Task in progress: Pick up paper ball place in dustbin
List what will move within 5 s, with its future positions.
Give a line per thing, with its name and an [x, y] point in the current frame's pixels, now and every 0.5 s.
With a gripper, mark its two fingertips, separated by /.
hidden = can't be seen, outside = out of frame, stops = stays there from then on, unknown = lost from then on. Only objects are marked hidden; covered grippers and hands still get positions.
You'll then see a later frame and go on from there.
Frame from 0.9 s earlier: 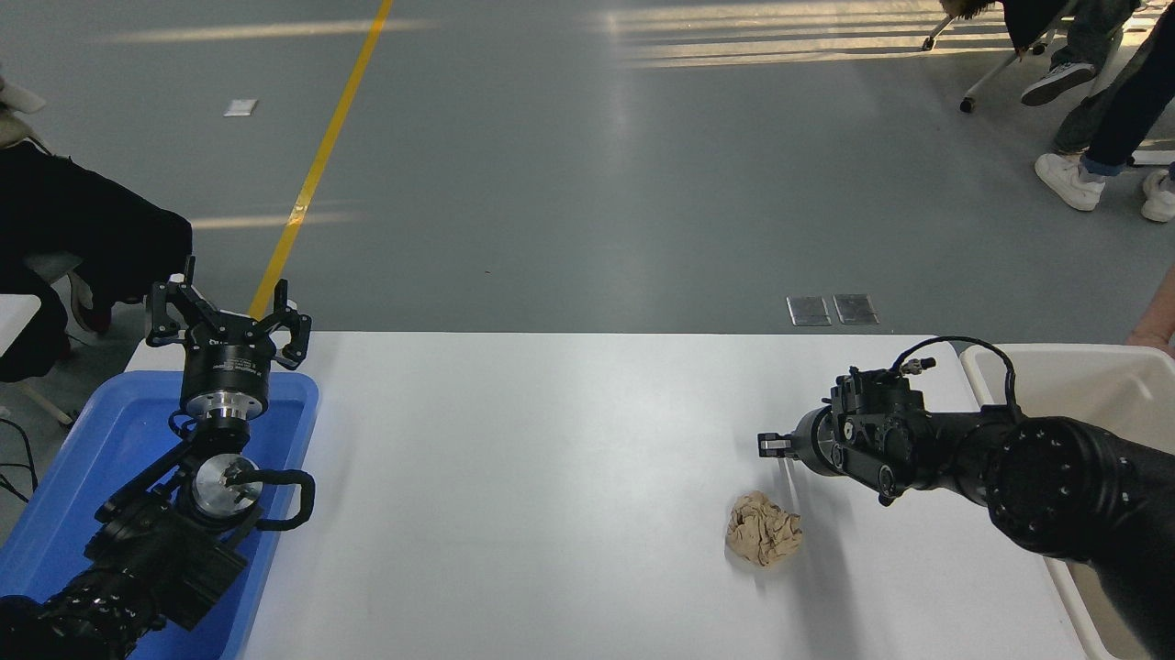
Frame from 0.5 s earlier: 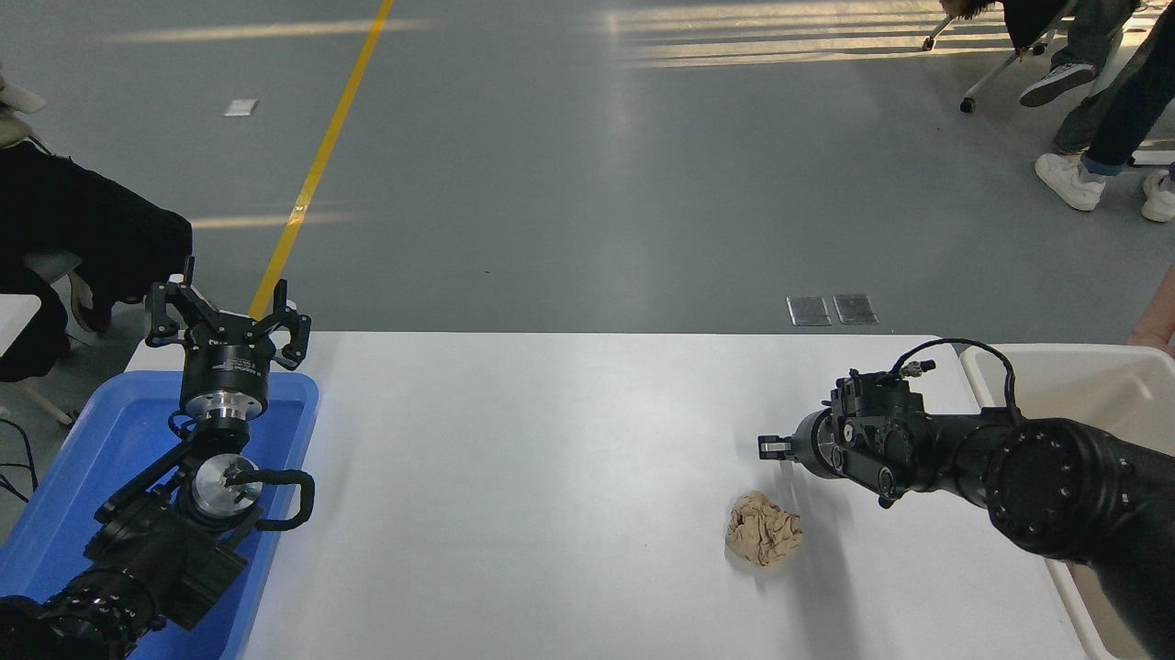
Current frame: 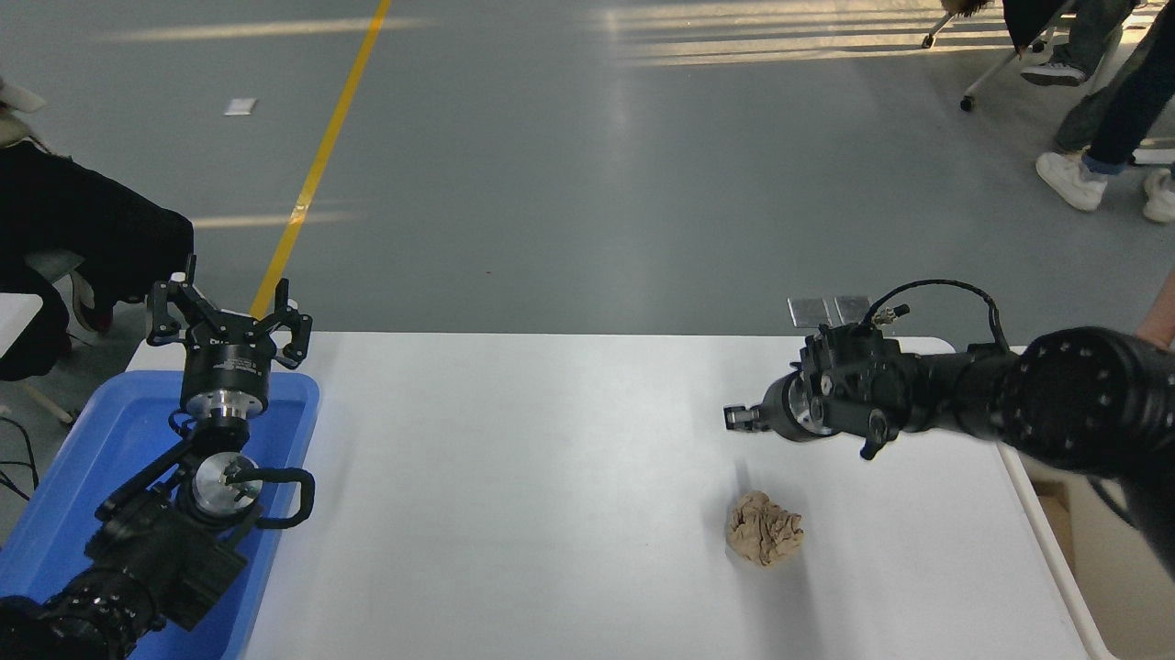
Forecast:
crumpled brown paper ball: [764, 530] [764, 530] [764, 530] [764, 530] [764, 530] [764, 530] [764, 530] [765, 531] [767, 533] [771, 538] [804, 505]
robot's right gripper: [756, 424]/[756, 424] [830, 329]/[830, 329] [863, 284]/[942, 281] [849, 323]/[956, 310] [781, 424]/[879, 410] [733, 473]/[812, 457] [723, 522]/[792, 499] [721, 530]/[785, 503] [738, 534]/[771, 519] [764, 531]/[764, 531] [786, 508]/[786, 508]

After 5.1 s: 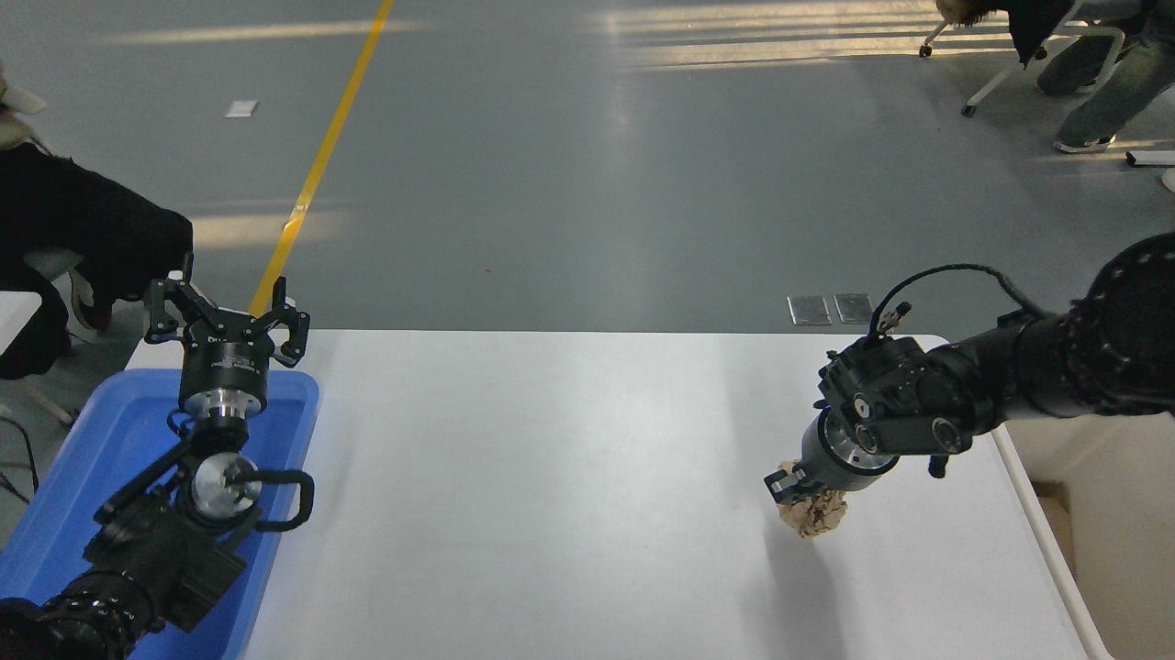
crumpled brown paper ball: [810, 499] [879, 346] [939, 265] [986, 259] hidden [1152, 423] [1088, 485] hidden hidden hidden hidden
robot's right gripper: [800, 494]/[800, 494] [875, 320]/[875, 320] [902, 238]/[902, 238] [1104, 240]/[1104, 240] outside [1151, 428]/[1151, 428] [1053, 467]/[1136, 498] [1069, 439]/[1156, 462] [973, 367]/[1061, 369] [801, 408]/[896, 403] unknown

